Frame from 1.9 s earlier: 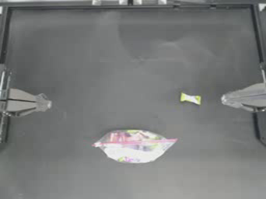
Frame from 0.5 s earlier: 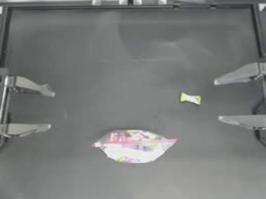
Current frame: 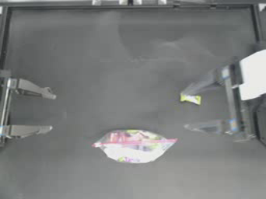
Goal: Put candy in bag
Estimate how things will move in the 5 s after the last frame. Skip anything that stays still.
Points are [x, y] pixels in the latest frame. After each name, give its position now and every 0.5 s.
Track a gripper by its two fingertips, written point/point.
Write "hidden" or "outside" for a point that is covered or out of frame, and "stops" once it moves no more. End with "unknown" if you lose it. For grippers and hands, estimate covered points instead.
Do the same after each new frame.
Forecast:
left gripper: [56, 98]/[52, 128] [56, 98]/[52, 128] [56, 99]/[52, 129] [56, 100]/[52, 130] [56, 101]/[53, 130] [56, 102]/[53, 131] stops
right gripper: [181, 93]/[185, 126] [161, 102]/[161, 136] [137, 111]/[136, 142] [116, 122]/[116, 151] [98, 130]/[101, 156] [91, 135]/[94, 159] [91, 135]/[95, 157] [94, 136]/[97, 154] [96, 138]/[98, 151] [97, 140]/[98, 149] [97, 142]/[97, 147]

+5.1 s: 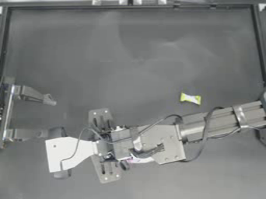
left gripper: [56, 104]/[53, 133] [56, 104]/[53, 133] [54, 105]/[50, 133] [56, 106]/[52, 134] [67, 111]/[62, 139] [86, 123]/[80, 150] [96, 123]/[90, 152] [99, 123]/[94, 150] [102, 127]/[99, 145] [101, 134]/[101, 139] [102, 135]/[102, 138]
right gripper: [97, 143]/[97, 146] [96, 143]/[97, 146] [96, 143]/[97, 146] [98, 142]/[98, 145] [105, 138]/[105, 141] [109, 137]/[109, 140] [111, 135]/[111, 138] stops

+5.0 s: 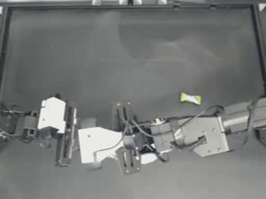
right gripper: [111, 135]/[111, 138] [111, 135]/[112, 138] [112, 135]/[113, 138] [113, 135]/[114, 138] [121, 135]/[121, 138] [130, 135]/[131, 138] [141, 135]/[141, 138] [155, 136]/[155, 139] [167, 138]/[167, 141] [177, 140]/[176, 143] [183, 142]/[182, 145]

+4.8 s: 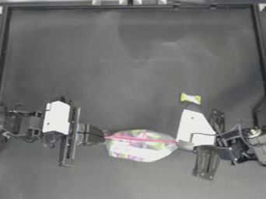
clear zip bag of candies: [141, 145] [141, 145] [140, 135] [138, 126] [138, 120] stops
left gripper: [106, 136]/[105, 139] [105, 136]/[105, 139] [104, 127]/[103, 130] [102, 118]/[102, 120] [102, 112]/[102, 114] [103, 109]/[103, 112] [106, 109]/[106, 112] [109, 110]/[109, 112] [111, 112]/[111, 114] [112, 114]/[112, 117] [112, 115]/[112, 117]
right gripper: [182, 141]/[181, 144] [184, 142]/[184, 145] [181, 131]/[180, 134] [177, 120]/[177, 123] [175, 114]/[175, 117] [175, 112]/[175, 115] [172, 114]/[171, 117] [167, 116]/[167, 119] [166, 116]/[165, 119] [165, 115]/[165, 118] [166, 111]/[164, 122]

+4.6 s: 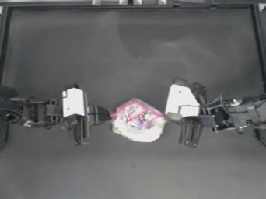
right gripper: [165, 115]/[165, 118] [166, 111]/[164, 123] [167, 106]/[163, 128] [175, 95]/[170, 122] [192, 79]/[185, 105] [200, 75]/[195, 101] [194, 76]/[191, 101] [190, 81]/[187, 101] [186, 86]/[183, 102] [187, 89]/[185, 101] [188, 93]/[187, 100]

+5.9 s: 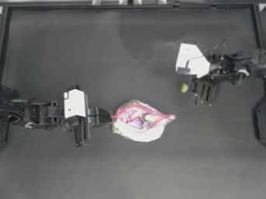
green and white wrapped candy: [191, 90] [174, 98] [156, 107] [142, 116] [139, 119] [137, 122] stops
left gripper: [113, 116]/[113, 118] [113, 116]/[113, 119] [113, 116]/[113, 119] [113, 116]/[113, 119] [113, 117]/[113, 119] [113, 118]/[113, 120] [112, 118]/[112, 120] [110, 116]/[110, 118] [109, 117]/[109, 119] [108, 116]/[108, 122] [113, 108]/[114, 135]
right gripper: [189, 86]/[187, 93] [171, 95]/[170, 102] [153, 104]/[153, 110] [138, 113]/[138, 119] [136, 115]/[136, 122] [135, 106]/[135, 124] [140, 102]/[140, 118] [149, 102]/[149, 116] [154, 102]/[155, 115] [157, 101]/[160, 115] [156, 101]/[160, 115]

